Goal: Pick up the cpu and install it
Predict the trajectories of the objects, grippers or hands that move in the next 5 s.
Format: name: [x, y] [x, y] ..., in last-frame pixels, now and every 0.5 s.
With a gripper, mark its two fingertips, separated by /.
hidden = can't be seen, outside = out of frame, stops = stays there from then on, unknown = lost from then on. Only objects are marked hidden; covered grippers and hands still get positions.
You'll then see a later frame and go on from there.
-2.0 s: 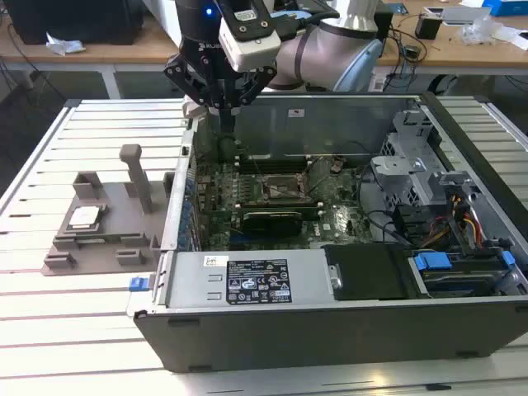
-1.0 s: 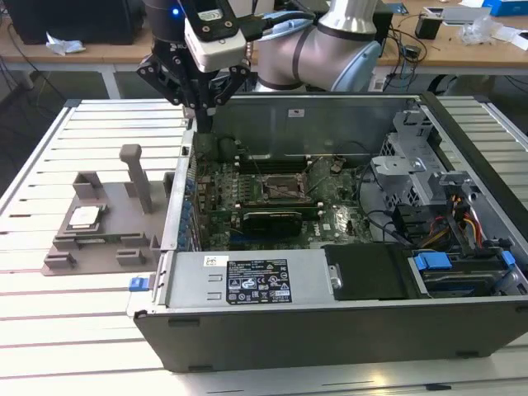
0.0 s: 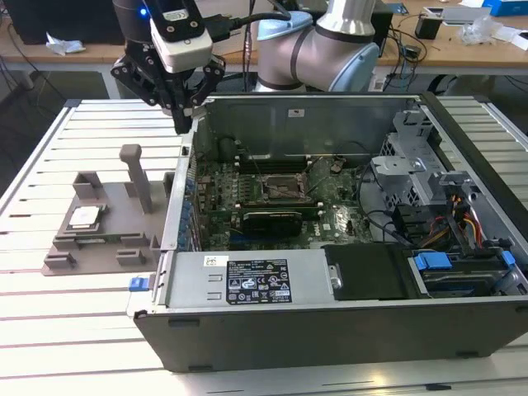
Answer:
gripper: [185, 131]/[185, 131] [178, 131]/[178, 131] [168, 131]/[167, 131] [157, 131]/[156, 131] [144, 131]/[144, 131] [135, 132]/[135, 132] [125, 132]/[124, 132] [114, 132]/[114, 132] [107, 132]/[107, 132] [99, 133]/[98, 133] [91, 133]/[91, 133]

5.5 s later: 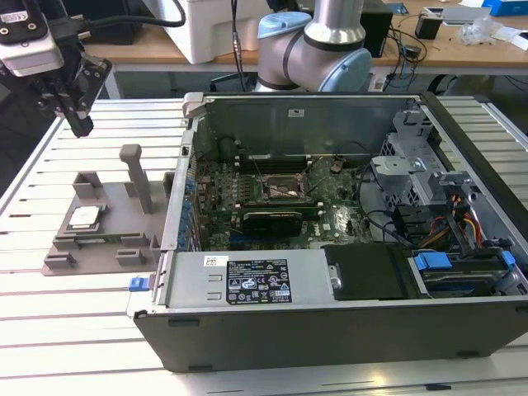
gripper: [85, 133]/[85, 133] [80, 135]/[79, 135] [68, 136]/[68, 136] [59, 137]/[59, 137] [55, 137]/[54, 137] [51, 137]/[50, 137] [45, 137]/[44, 137] [36, 137]/[36, 137] [24, 138]/[24, 138] [17, 138]/[17, 138] [17, 138]/[16, 138]

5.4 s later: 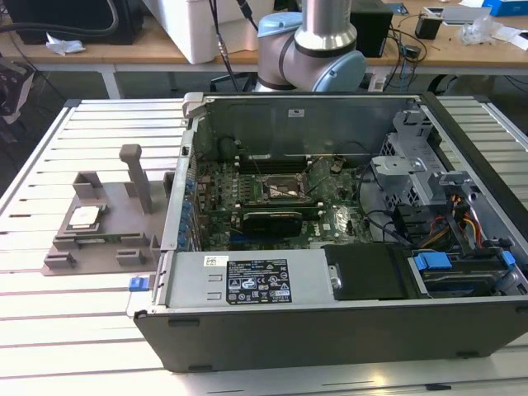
gripper: [17, 138]/[16, 138] [19, 138]/[14, 138] [34, 136]/outside [35, 136]/outside [37, 139]/outside [41, 141]/outside [44, 143]/[1, 143] [45, 144]/[2, 144] [46, 145]/[4, 145] stops

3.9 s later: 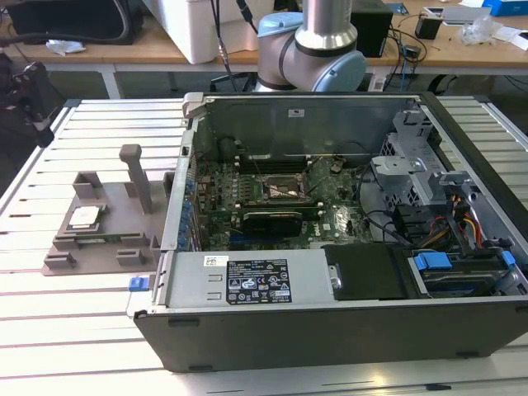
gripper: [46, 145]/[3, 145] [47, 146]/[5, 146] [48, 148]/[6, 148] [49, 150]/[7, 149] [50, 151]/[9, 151] [51, 153]/[10, 152] [53, 155]/[11, 154] [54, 156]/[12, 156] [55, 158]/[14, 157] stops

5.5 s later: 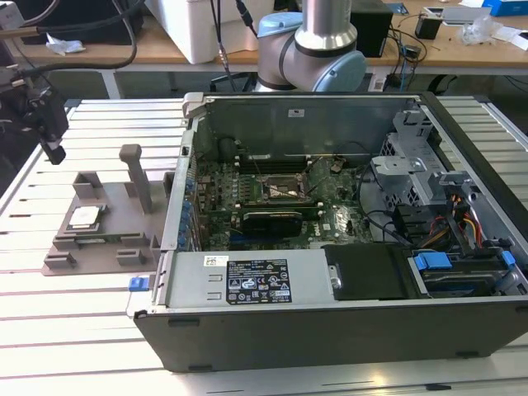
gripper: [58, 163]/[17, 162] [59, 164]/[19, 164] [60, 165]/[20, 165] [61, 167]/[21, 166] [62, 168]/[22, 168] [63, 170]/[23, 170] [64, 172]/[25, 171] [65, 174]/[26, 173] [68, 178]/[29, 178] [71, 180]/[32, 180] [73, 178]/[34, 180]

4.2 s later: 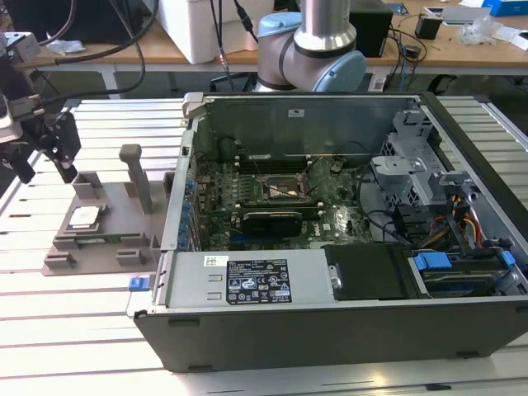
gripper: [69, 180]/[31, 180] [72, 179]/[32, 180] [75, 179]/[36, 181] [78, 182]/[40, 184] [79, 184]/[41, 186] [80, 186]/[43, 189] [82, 189]/[44, 191] [83, 191]/[46, 194] [85, 195]/[48, 198] stops

